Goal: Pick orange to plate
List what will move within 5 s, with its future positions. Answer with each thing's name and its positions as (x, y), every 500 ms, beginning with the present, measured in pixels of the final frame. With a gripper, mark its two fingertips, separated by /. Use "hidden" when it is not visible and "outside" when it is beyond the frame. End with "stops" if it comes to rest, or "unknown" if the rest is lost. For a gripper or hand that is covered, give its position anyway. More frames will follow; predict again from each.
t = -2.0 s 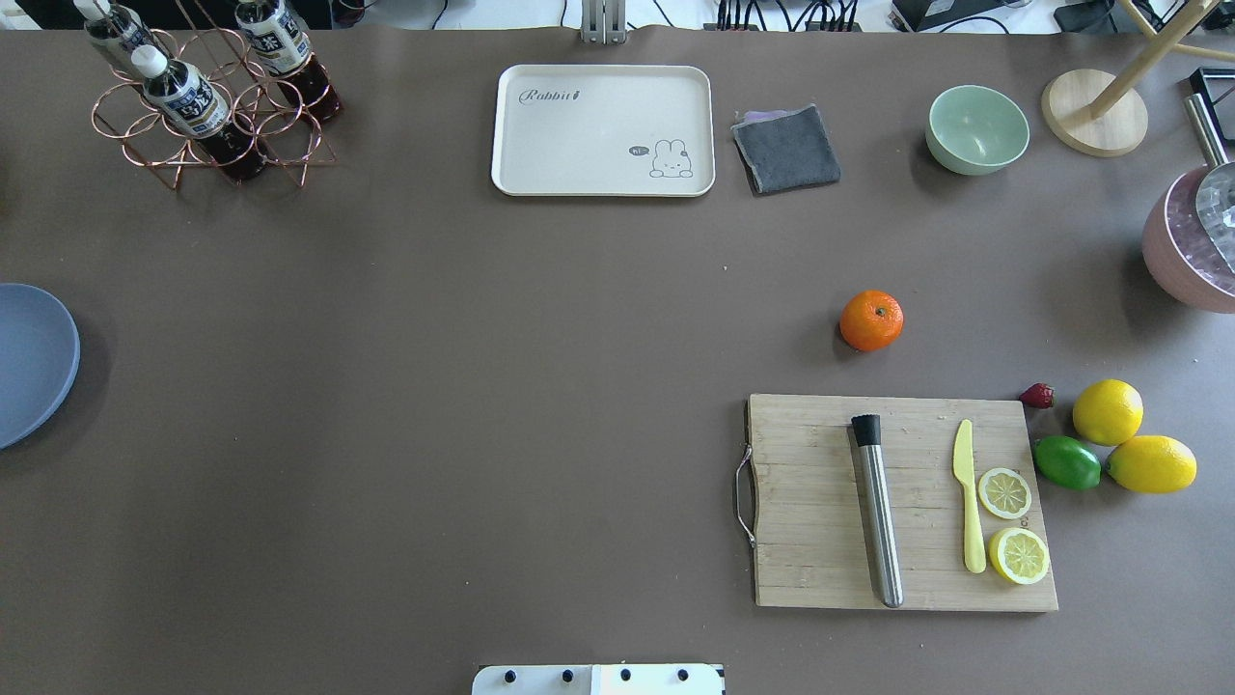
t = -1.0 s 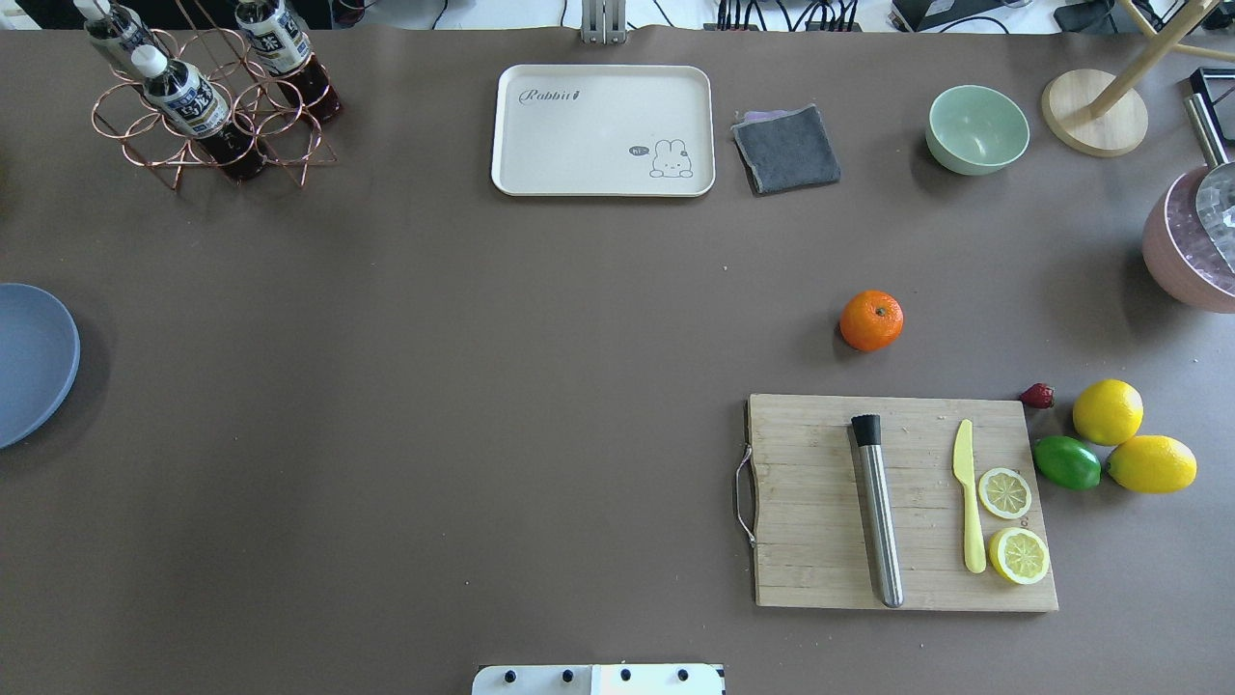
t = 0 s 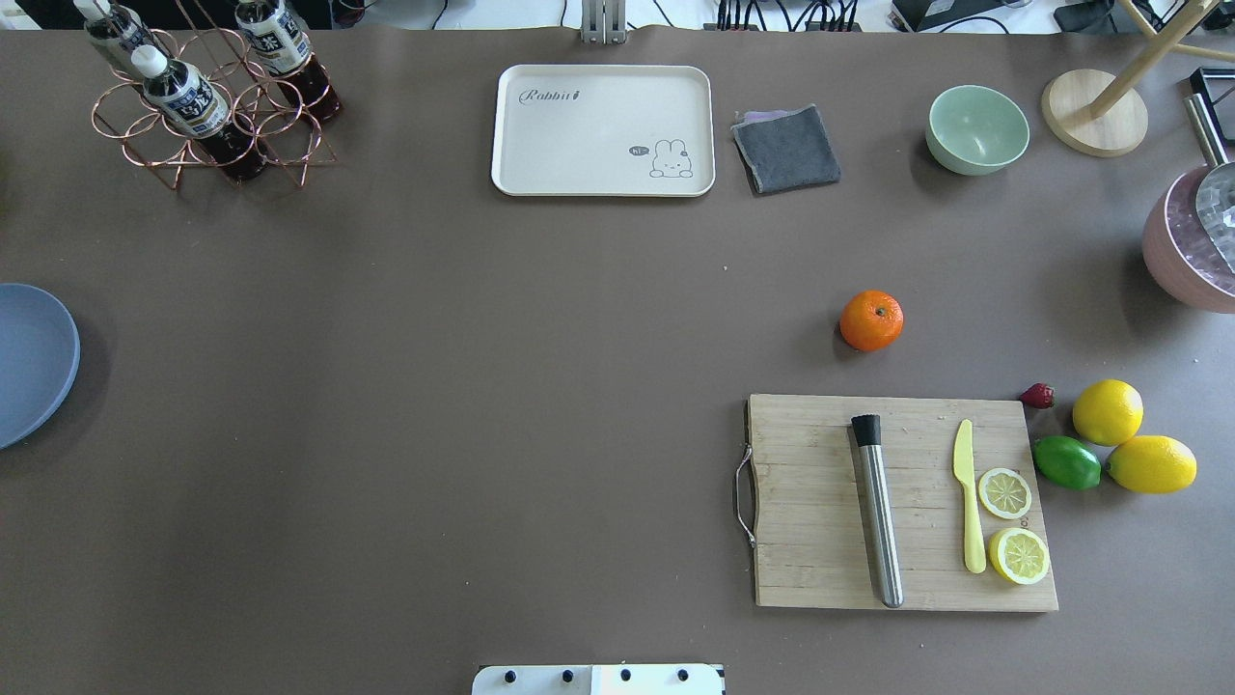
robot's right gripper: outside outside outside (1202, 238)/outside (1115, 264)/(1184, 257) stops

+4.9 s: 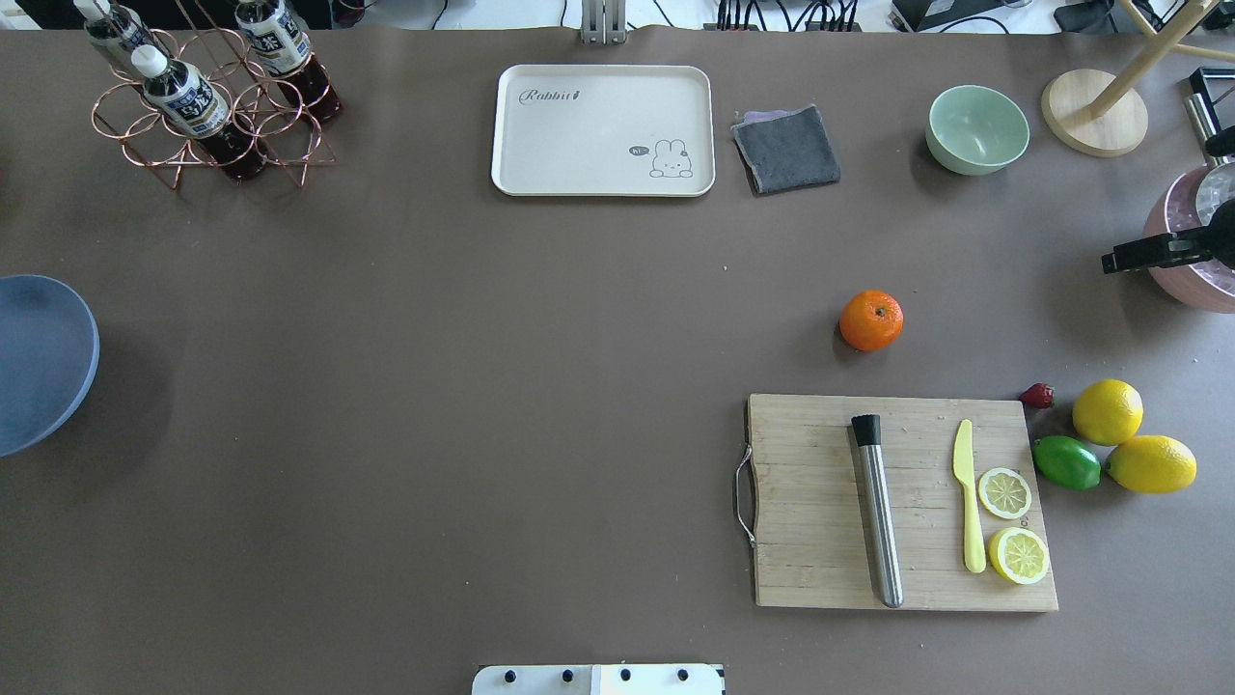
blue plate: (2, 365) (93, 326) (263, 320) (432, 314) (559, 331) (593, 363) (602, 368) stops
robot's left gripper: outside outside (144, 276)/(146, 276) (355, 293)/(357, 293) (475, 329)/(477, 329) (501, 357)/(503, 357) (514, 359)/(517, 359) (442, 329)/(499, 331) (247, 266)/(311, 276) outside/(43, 233) outside
robot's right gripper: (1107, 264)/(1176, 255) (1104, 260)/(1173, 253) (1100, 258)/(1168, 254) (1098, 259)/(1166, 255) (1096, 260)/(1164, 256) (1091, 263)/(1159, 258) (1083, 263)/(1150, 258) (956, 256)/(1022, 259) (842, 269)/(909, 278) (818, 302)/(886, 305) (840, 290)/(909, 285)

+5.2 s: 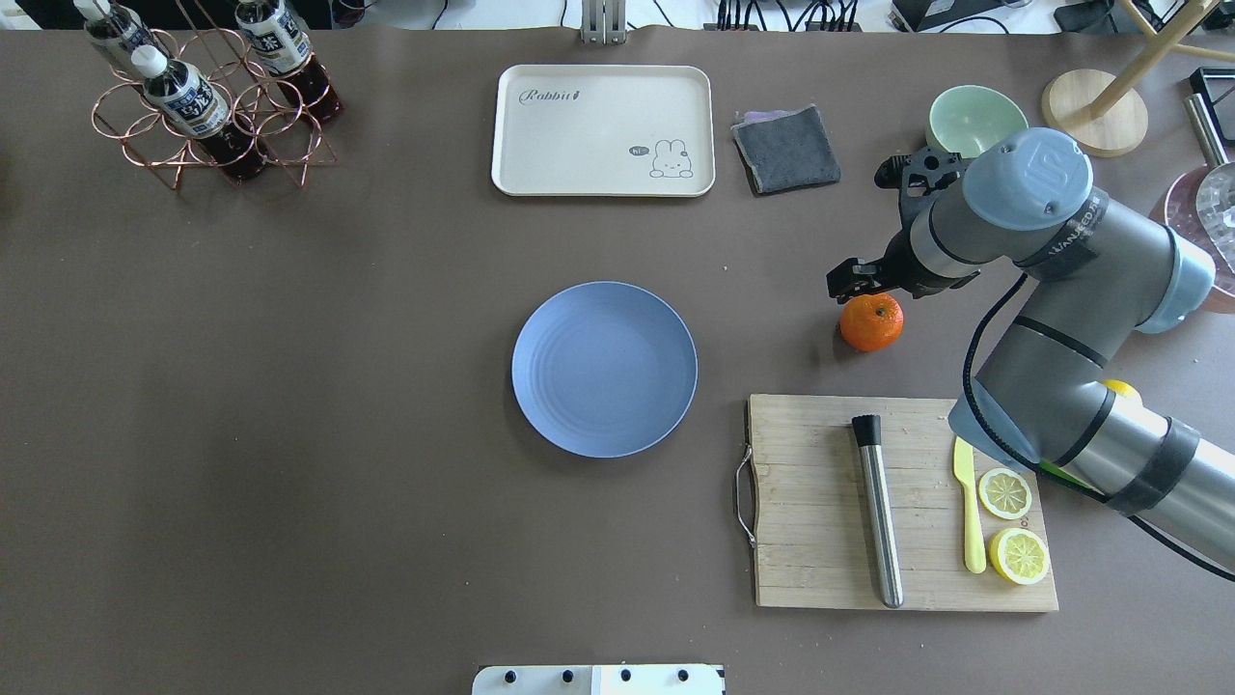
orange: (870, 320) (870, 320) (867, 319) (842, 297) (720, 312) (649, 331) (626, 341) (602, 350) stops
robot's right gripper: (840, 296)/(909, 291) (835, 317)/(903, 310) (836, 318)/(892, 312) (817, 295)/(872, 293) (694, 281)/(756, 293) (574, 344)/(636, 354) (561, 333)/(619, 343) (572, 340)/(627, 349) (576, 350)/(631, 359) (570, 344)/(635, 353) (646, 252)/(721, 260)

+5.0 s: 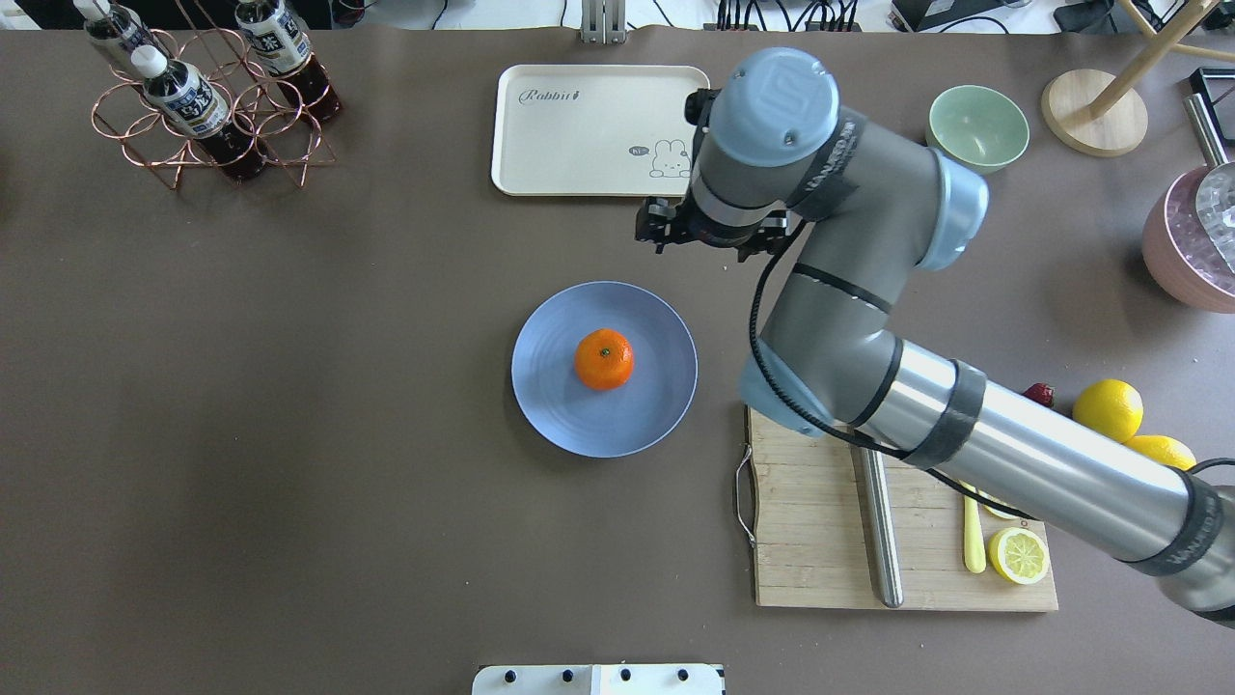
robot's right gripper: (667, 246)/(742, 253) (910, 204)/(987, 198) (1140, 199)/(1222, 188) outside outside outside stops

